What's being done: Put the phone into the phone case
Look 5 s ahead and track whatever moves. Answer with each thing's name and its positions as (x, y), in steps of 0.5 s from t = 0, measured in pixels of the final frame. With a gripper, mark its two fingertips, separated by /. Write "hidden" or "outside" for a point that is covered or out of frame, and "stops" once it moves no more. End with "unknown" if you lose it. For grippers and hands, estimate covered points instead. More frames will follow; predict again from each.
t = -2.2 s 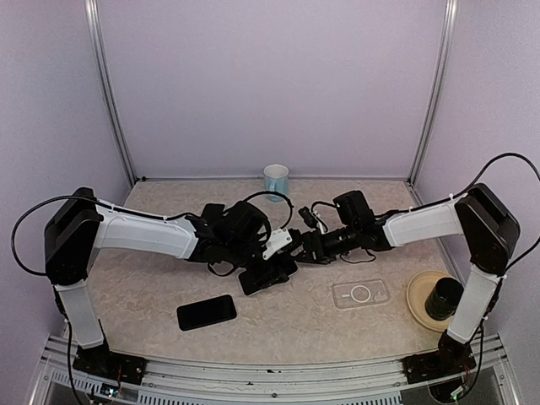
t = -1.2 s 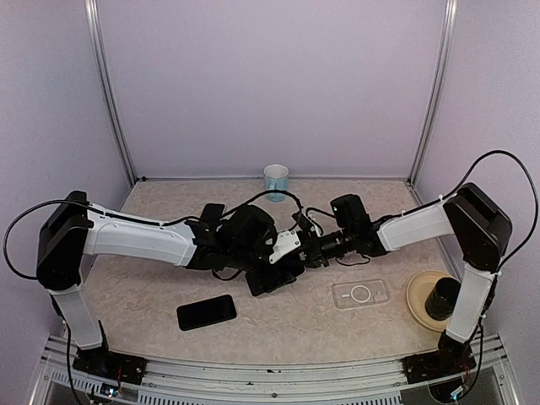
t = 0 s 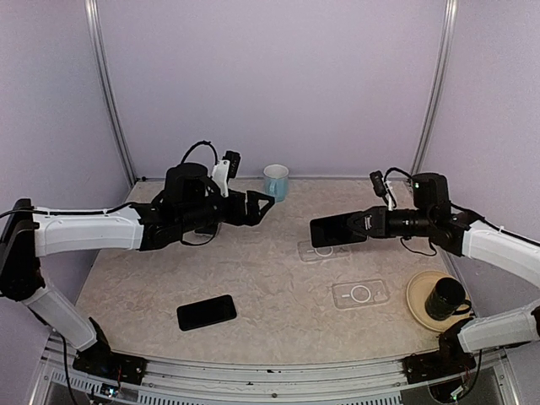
black smartphone: (338, 230) (347, 227) (346, 219) (345, 216) (339, 221) (330, 228) (323, 233) (321, 232) (318, 230) (313, 229) (307, 227)
robot's left gripper: (246, 197)/(274, 200) (255, 208)/(276, 207) (261, 213)/(278, 213) (266, 215)/(280, 213) (289, 222)/(301, 222) (306, 228)/(314, 228) (312, 232)/(316, 233) (314, 233)/(315, 234) (313, 231)/(314, 231) (310, 230)/(311, 230) (300, 226)/(301, 226)
robot's right gripper: (350, 221)/(351, 221) (359, 221)/(360, 221) (361, 211)/(361, 212) (361, 209)/(361, 209) (355, 215)/(355, 215) (341, 225)/(341, 225) (338, 224)/(338, 224) (337, 224)/(337, 224) (335, 220)/(334, 220) (333, 217)/(335, 218) (341, 213)/(347, 216)

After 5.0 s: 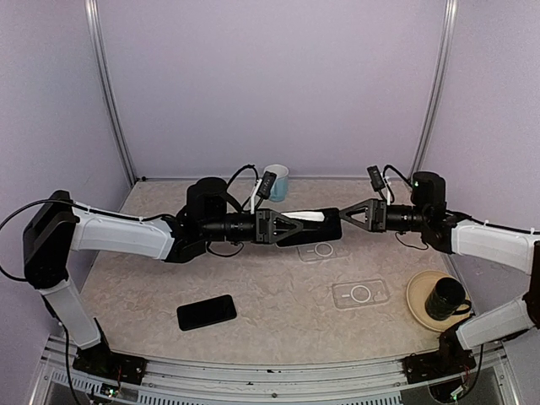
black smartphone: (308, 227) (301, 225) (294, 227) (283, 234) (283, 240) (280, 242) (277, 244) (277, 245) (276, 245) stops
clear phone case with white ring: (324, 250) (324, 250) (324, 250) (324, 250) (324, 250) (325, 250) (325, 250) (325, 250) (323, 250) (311, 256) (296, 266)
robot's left gripper: (301, 227)/(302, 226) (294, 225)/(295, 225) (286, 226)/(288, 226) (278, 234)/(280, 234) (277, 240)/(279, 239) (274, 242)/(276, 241) (272, 243)/(274, 242) (271, 245)/(273, 244) (270, 244)/(272, 243) (269, 246)/(271, 245) (269, 250)/(270, 249)
robot's right gripper: (341, 213)/(346, 216) (347, 212)/(358, 217) (354, 212)/(367, 219) (353, 222)/(367, 227) (347, 232)/(357, 235) (338, 238)/(344, 239) (339, 239)/(347, 240) (341, 238)/(350, 239) (342, 243)/(348, 243) (331, 249)/(334, 250) (316, 260)/(324, 261)

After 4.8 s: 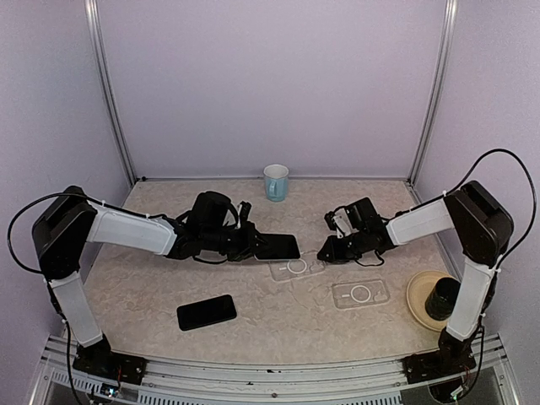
black smartphone: (277, 247) (278, 251) (289, 255) (291, 259) (292, 262) (295, 263) (295, 264) (295, 266) stops
clear phone case with white ring: (297, 266) (294, 267) (294, 268) (295, 268) (296, 269) (296, 271) (294, 275) (292, 277) stops
robot's left gripper: (269, 246)/(271, 245) (270, 251)/(272, 250) (283, 254)/(284, 253) (285, 260)/(287, 259) (286, 260)/(288, 259) (288, 262)/(290, 261) (289, 263)/(290, 262) (288, 265)/(289, 263) (284, 266)/(285, 264) stops
robot's right gripper: (318, 257)/(322, 257) (318, 247)/(329, 249) (318, 252)/(327, 255) (317, 253)/(325, 256) (317, 258)/(325, 260) (316, 262)/(323, 264) (312, 262)/(319, 265) (311, 263)/(319, 265) (309, 268)/(316, 270) stops

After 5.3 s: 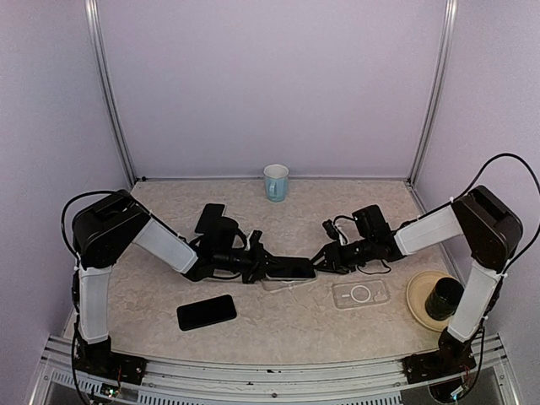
robot's right gripper: (310, 265)/(318, 267) (316, 260)/(324, 264) (316, 259)/(323, 263) (306, 270)/(315, 273) (306, 269)/(314, 273) (305, 269)/(314, 272) (303, 266)/(313, 269) (302, 265)/(312, 268) (301, 265)/(311, 268) (301, 264)/(311, 268) (296, 267)/(305, 271)

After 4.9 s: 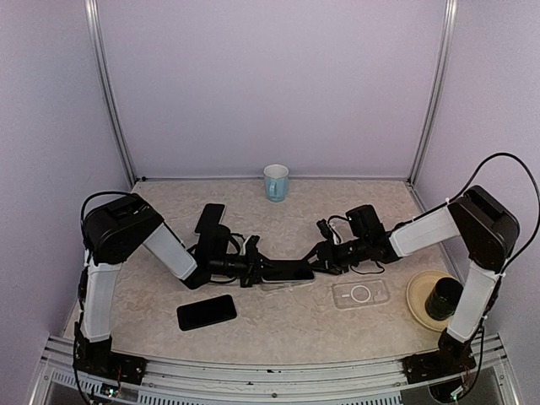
black smartphone: (287, 271) (288, 271) (287, 272) (288, 272) (288, 271) (287, 272) (287, 273) (288, 271) (291, 269) (295, 268) (296, 264)
clear phone case with white ring: (287, 277) (288, 278) (287, 278) (288, 278) (287, 278) (287, 279) (287, 280) (288, 277) (291, 275) (295, 272) (296, 267)
robot's left gripper: (280, 272)/(281, 271) (280, 272)/(281, 271) (280, 272)/(281, 271) (280, 273)/(281, 271) (280, 272)/(281, 271) (279, 273)/(280, 272) (280, 275)/(281, 273) (282, 271)/(282, 269) (284, 270)/(285, 269) (287, 269)/(288, 267) (286, 264)/(288, 259)
robot's right gripper: (301, 264)/(310, 268) (298, 262)/(307, 265) (320, 253)/(330, 257) (316, 264)/(326, 268) (303, 268)/(313, 271) (302, 269)/(312, 273) (305, 270)/(315, 274) (308, 265)/(318, 269) (304, 269)/(311, 273) (305, 271)/(307, 275) (307, 266)/(307, 268)

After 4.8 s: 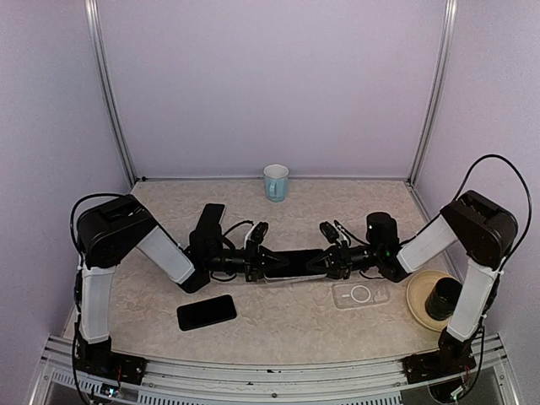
black smartphone: (295, 264) (296, 265) (303, 266) (299, 274) (298, 279) (300, 279) (304, 272) (314, 253) (318, 242) (318, 239) (317, 247)
clear phone case with white ring: (295, 267) (296, 267) (303, 267) (299, 275) (298, 280) (300, 280) (304, 273) (314, 254) (318, 243) (318, 240) (317, 247)
robot's left gripper: (288, 265)/(288, 264) (279, 259)/(281, 251) (265, 241)/(272, 234) (283, 246)/(290, 245) (290, 259)/(294, 261) (292, 267)/(294, 269) (294, 269)/(294, 270) (274, 246)/(279, 246) (292, 251)/(295, 251) (297, 252)/(297, 252) (287, 242)/(288, 241)
robot's right gripper: (307, 268)/(307, 270) (308, 268)/(308, 269) (314, 268)/(315, 269) (311, 280)/(311, 279) (314, 281)/(314, 279) (316, 278)/(315, 276) (318, 277)/(318, 276) (329, 254)/(330, 253) (332, 246)/(332, 245) (332, 244)/(331, 243) (332, 249)/(331, 249)

